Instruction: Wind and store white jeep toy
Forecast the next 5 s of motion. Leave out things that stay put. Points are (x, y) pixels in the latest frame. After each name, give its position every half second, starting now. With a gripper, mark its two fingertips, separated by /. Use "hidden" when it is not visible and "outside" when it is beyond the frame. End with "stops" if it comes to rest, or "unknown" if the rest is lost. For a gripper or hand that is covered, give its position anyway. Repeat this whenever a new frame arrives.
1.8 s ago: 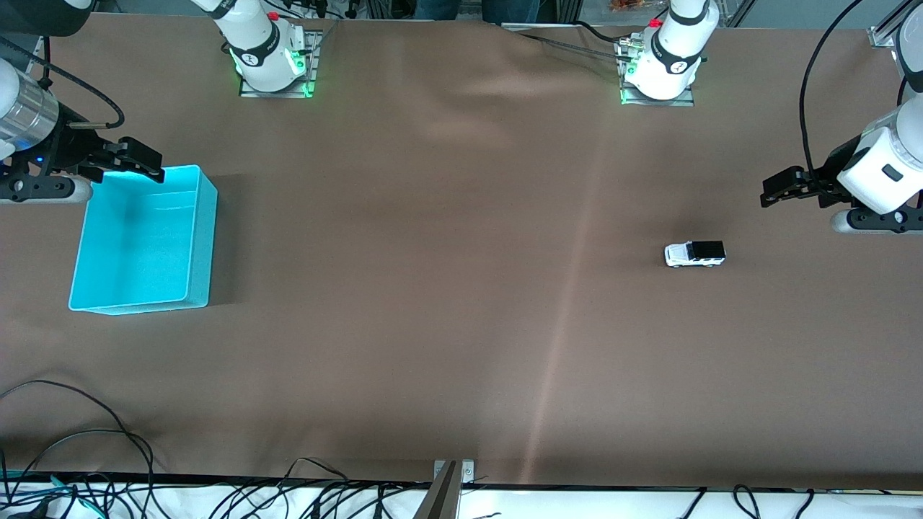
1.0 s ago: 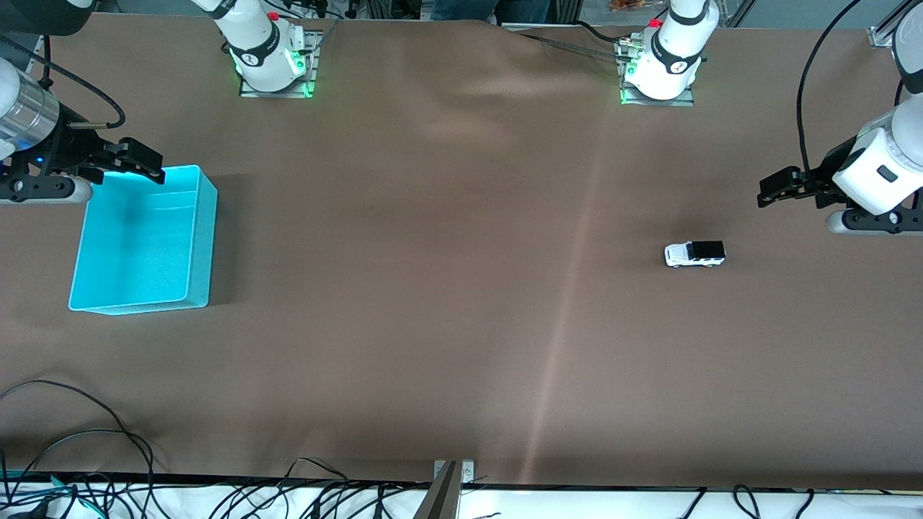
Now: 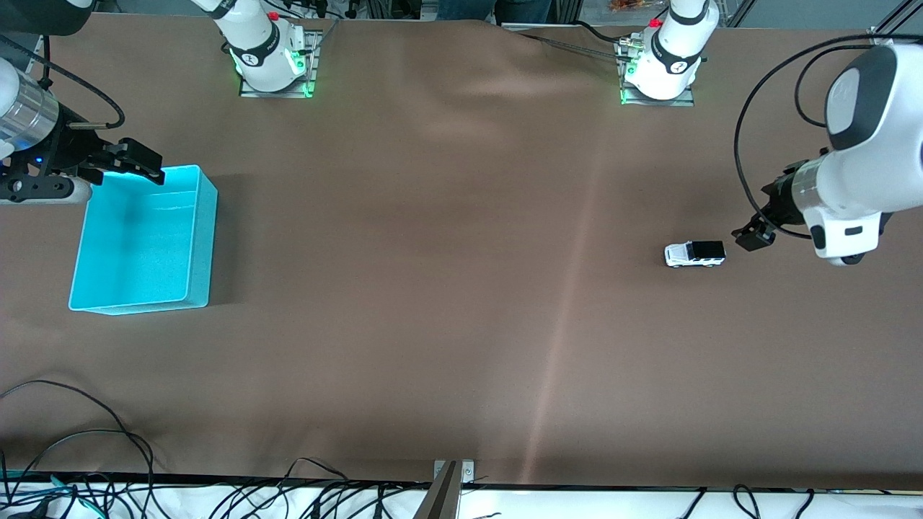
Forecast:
white toy jeep with black roof: (695, 254) (695, 254) (695, 254) (695, 254) (695, 254) (676, 254) (656, 255) (636, 255) (626, 255) (639, 256) (666, 258)
robot's left gripper: (736, 234)/(763, 193) (722, 252)/(732, 209) (717, 262)/(717, 222) (709, 268)/(704, 231) (708, 268)/(704, 234) (703, 263)/(700, 241) (695, 269)/(693, 250) (643, 263)/(642, 244) (630, 262)/(628, 243) (645, 264)/(644, 245) (671, 267)/(669, 248)

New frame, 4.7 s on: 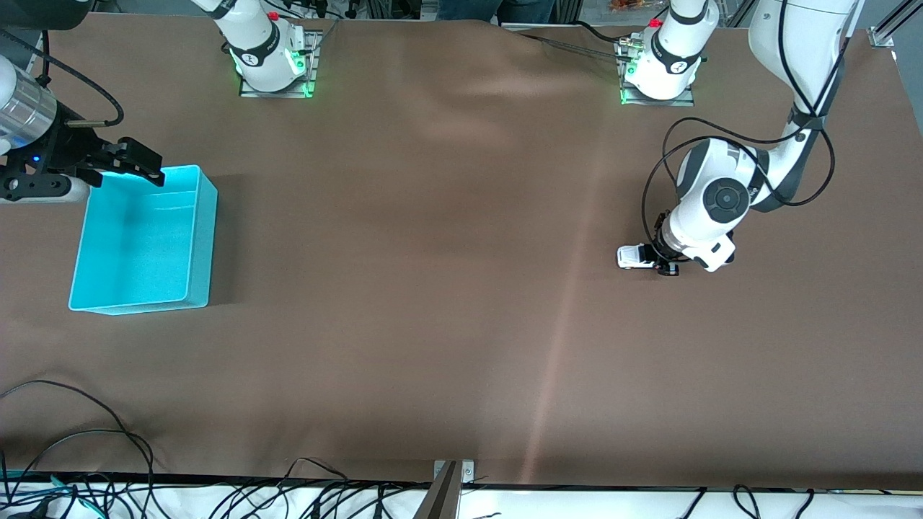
white toy jeep with black roof: (648, 257) (679, 259) (710, 261) (728, 262) (725, 261) (680, 258) (625, 254) (540, 249) (432, 243) (326, 239) (239, 235)
robot's left gripper: (655, 265)/(653, 246) (686, 268)/(685, 249) (720, 270)/(720, 251) (740, 271)/(740, 252) (738, 275)/(737, 243) (757, 272)/(757, 235) (783, 274)/(796, 236) (810, 273)/(844, 243) (815, 258)/(871, 249) (794, 248)/(852, 249) (787, 248)/(844, 249)

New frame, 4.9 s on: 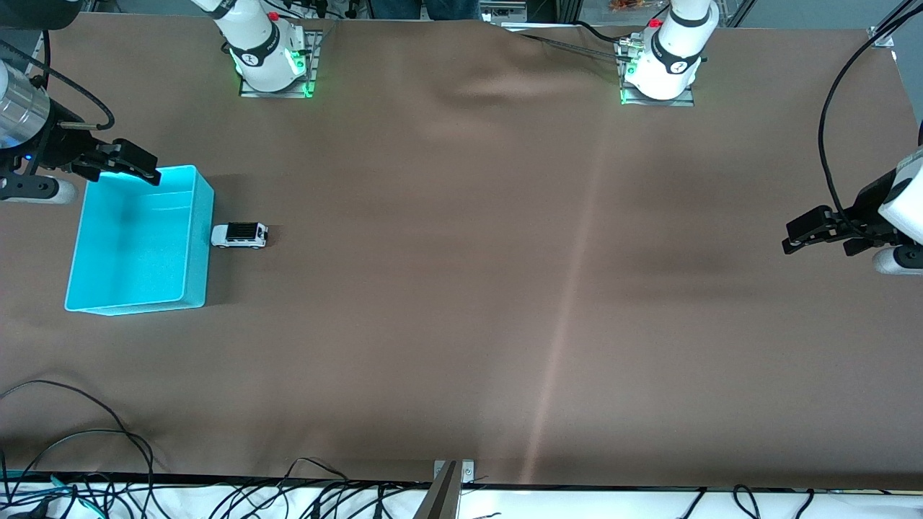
robot's right gripper: (100, 176)/(155, 179) (99, 180)/(153, 183) (126, 202)/(177, 206) (169, 213)/(214, 216) (202, 202)/(241, 205) (207, 199)/(243, 212) (224, 198)/(246, 224) (233, 211)/(241, 242) (238, 217)/(242, 250) (235, 221)/(238, 247) (229, 233)/(230, 251)

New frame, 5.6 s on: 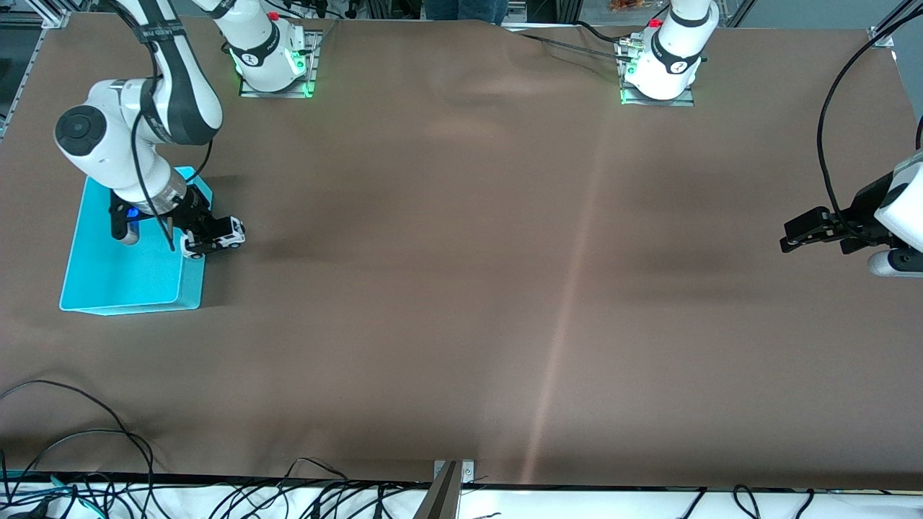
white toy jeep with black roof: (213, 236) (183, 229) (149, 216) (129, 206) (131, 209) (137, 214) stops
robot's right gripper: (214, 227)/(217, 247) (183, 218)/(195, 235) (141, 207)/(157, 220) (117, 197)/(137, 206) (127, 203)/(146, 212) (122, 202)/(154, 216) (100, 201)/(135, 222) (95, 203)/(124, 231) (114, 194)/(148, 221) (131, 167)/(169, 191) (95, 156)/(144, 162)

